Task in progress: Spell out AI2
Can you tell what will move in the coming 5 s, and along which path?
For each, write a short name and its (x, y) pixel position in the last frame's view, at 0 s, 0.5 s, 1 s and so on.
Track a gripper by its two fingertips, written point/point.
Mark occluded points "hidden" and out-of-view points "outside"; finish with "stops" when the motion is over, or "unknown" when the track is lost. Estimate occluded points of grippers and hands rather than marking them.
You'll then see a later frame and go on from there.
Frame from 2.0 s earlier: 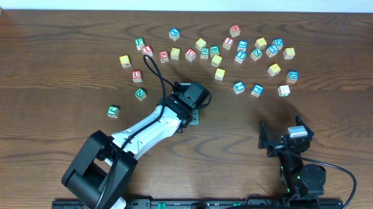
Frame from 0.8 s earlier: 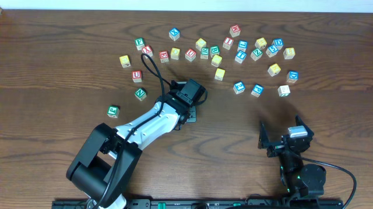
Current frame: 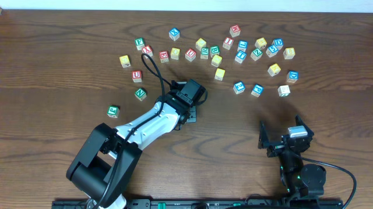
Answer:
robot's left gripper: (176, 112)/(185, 112) (175, 111)/(186, 112) (175, 114)/(185, 114) (175, 113)/(185, 114) (175, 105)/(185, 105) (171, 93)/(189, 95) (171, 89)/(192, 93) (140, 79)/(165, 81) (131, 78)/(156, 79) (125, 77)/(151, 78) (124, 77)/(150, 78)
robot's right gripper: (262, 121)/(294, 116) (262, 121)/(294, 116) (262, 121)/(294, 116) (262, 121)/(294, 116) (262, 121)/(294, 116) (262, 121)/(294, 116) (262, 121)/(294, 116) (262, 121)/(294, 116) (262, 120)/(294, 115) (278, 94)/(314, 91) (257, 55)/(287, 56)

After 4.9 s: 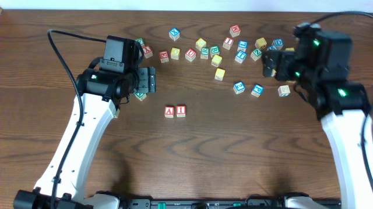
robot's right gripper: (263, 54)/(294, 55) (240, 64)/(270, 68) (247, 63)/(273, 80) (234, 63)/(255, 80) (232, 62)/(252, 82) (239, 59)/(254, 81) (239, 65)/(255, 87) (239, 69)/(256, 90) (235, 73)/(252, 92) (236, 71)/(253, 90) (238, 69)/(254, 88)

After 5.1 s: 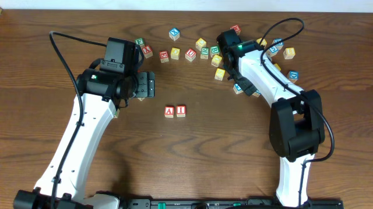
robot's right gripper: (238, 69)/(254, 88) (237, 69)/(254, 88) (236, 72)/(253, 91) (236, 72)/(252, 90) (236, 73)/(252, 92) (238, 76)/(249, 89) (235, 78)/(248, 92) (235, 80)/(247, 95) (231, 80)/(241, 95) (230, 79)/(240, 95) (235, 78)/(243, 95)

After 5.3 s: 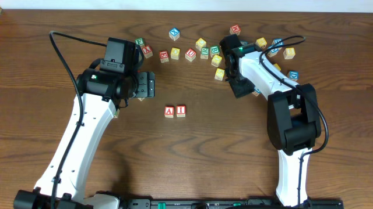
blue number 2 block: hidden hidden hidden hidden (231, 87) (219, 91) (207, 101) (200, 109) (196, 109) (194, 110) (193, 111)
robot's right gripper: (237, 80)/(243, 94) (238, 84)/(241, 90) (239, 86)/(241, 89) (238, 86)/(240, 89) (232, 84)/(235, 87) (216, 90)/(220, 91) (205, 101)/(209, 101) (197, 110)/(201, 110) (193, 110)/(198, 110) (192, 111)/(197, 110) (191, 113)/(195, 112)

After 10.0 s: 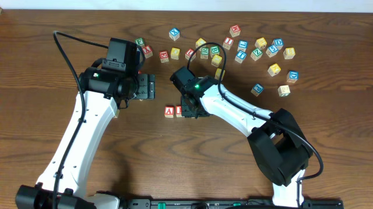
robot's left gripper: (123, 86)/(149, 87) (123, 86)/(149, 87) (123, 86)/(149, 87) (123, 86)/(149, 87) (118, 85)/(144, 87) (129, 95)/(147, 99) (140, 96)/(141, 96) (142, 108)/(143, 108) (150, 108)/(151, 108) (161, 112)/(162, 113) (163, 113)/(164, 113)
robot's right gripper: (191, 111)/(200, 110) (194, 107)/(204, 107) (208, 84)/(220, 85) (250, 92)/(264, 91) (249, 85)/(282, 86) (266, 75)/(302, 87) (272, 67)/(305, 85) (276, 66)/(309, 85) (276, 68)/(309, 87) stops

